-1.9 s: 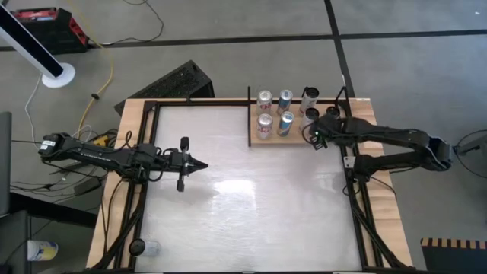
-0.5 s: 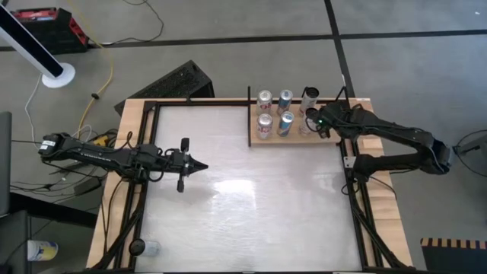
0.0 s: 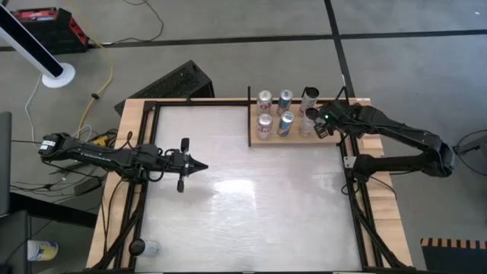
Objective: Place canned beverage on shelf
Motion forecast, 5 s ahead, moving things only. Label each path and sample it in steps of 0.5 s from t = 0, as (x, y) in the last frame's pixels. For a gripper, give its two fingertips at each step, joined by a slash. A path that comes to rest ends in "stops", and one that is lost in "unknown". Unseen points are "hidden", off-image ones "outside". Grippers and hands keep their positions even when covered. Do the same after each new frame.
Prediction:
white can with black lid: (328, 113) (329, 108) (329, 104) stops
robot's right gripper: (332, 117)/(332, 117) (332, 114)/(332, 114) (334, 108)/(334, 108) (331, 108)/(331, 108) (332, 103)/(332, 103) (331, 103)/(331, 103) (332, 105)/(332, 105) (323, 105)/(323, 105) (311, 111)/(312, 110) (305, 108)/(317, 101) (301, 111)/(316, 103)

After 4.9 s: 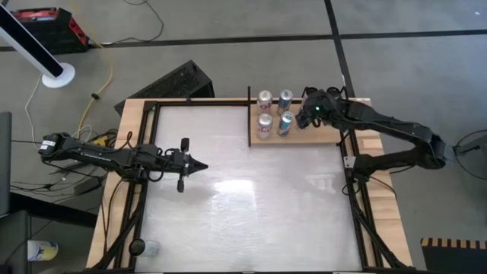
robot's left gripper: (208, 167)/(208, 167) (208, 167)/(208, 167) (208, 167)/(208, 167) (208, 167)/(208, 167) (208, 167)/(208, 167) (208, 164)/(208, 164) (187, 221)/(187, 221) (155, 254)/(155, 254) (153, 244)/(149, 254) (148, 234)/(138, 257) (147, 239)/(136, 263)
robot's right gripper: (301, 110)/(316, 102) (302, 114)/(318, 106) (305, 114)/(317, 108) (307, 117)/(319, 110) (306, 120)/(319, 113) (304, 137)/(315, 129) (305, 157)/(314, 147) (300, 161)/(310, 151) (298, 151)/(310, 143) (295, 147)/(308, 140) (296, 148)/(308, 139)

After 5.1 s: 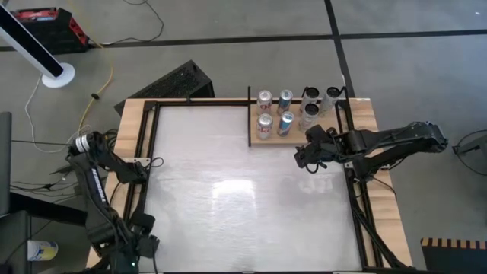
white can with black lid: hidden hidden (161, 237) (198, 201) (224, 175) (226, 172) stops
robot's left gripper: (148, 240)/(137, 263) (148, 237)/(137, 257) (154, 228)/(147, 242) (199, 197)/(199, 211) (217, 164)/(225, 172) (216, 165)/(225, 172) (216, 163)/(230, 174) (215, 148)/(225, 162) (188, 133)/(195, 150) (188, 144)/(190, 162) (188, 146)/(189, 164)
robot's right gripper: (296, 148)/(308, 139) (296, 148)/(308, 139) (295, 150)/(307, 141) (297, 166)/(306, 153) (269, 196)/(272, 179) (237, 190)/(241, 174) (236, 193)/(240, 177) (241, 188)/(245, 172) (228, 177)/(231, 161) (221, 173)/(224, 155) (221, 174)/(224, 156)

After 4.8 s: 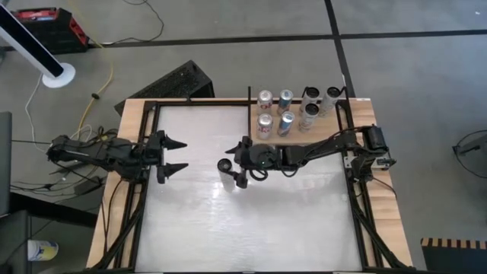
white can with black lid: (226, 174) (230, 174) (234, 173) (237, 172) (298, 150) (328, 134) (335, 130) (334, 131) (333, 132) (331, 133) (333, 130)
robot's right gripper: (222, 170)/(226, 152) (221, 174)/(224, 156) (222, 174)/(224, 157) (232, 173)/(234, 160) (301, 152)/(307, 139) (327, 132)/(336, 121) (332, 126)/(341, 117) (332, 126)/(341, 117) (332, 126)/(341, 118) (326, 130)/(336, 124) (330, 124)/(342, 119)

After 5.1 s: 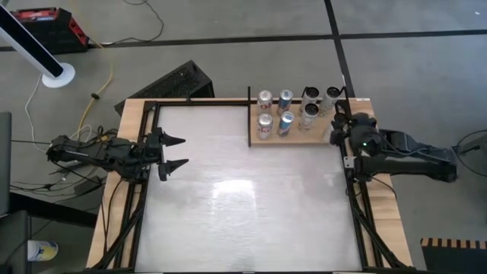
robot's right gripper: (332, 121)/(344, 117) (330, 117)/(343, 113) (329, 117)/(342, 114) (328, 116)/(343, 112) (330, 108)/(346, 107) (327, 111)/(344, 111) (328, 112)/(344, 112) (327, 112)/(341, 110) (322, 112)/(334, 108) stops

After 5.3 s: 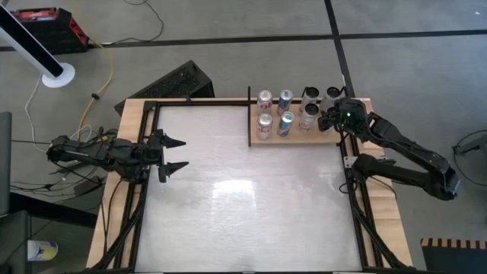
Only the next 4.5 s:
robot's left gripper: (187, 144)/(189, 162) (187, 144)/(189, 162) (187, 142)/(189, 161) (187, 144)/(187, 164) (189, 150)/(188, 169) (189, 159)/(189, 164) (191, 161)/(191, 161) (192, 165)/(192, 165) stops
robot's right gripper: (321, 111)/(336, 106) (327, 102)/(342, 98) (313, 117)/(317, 106) (300, 154)/(302, 140) (292, 161)/(294, 150) (289, 152)/(289, 151) (293, 163)/(293, 162) (294, 159)/(294, 158) stops

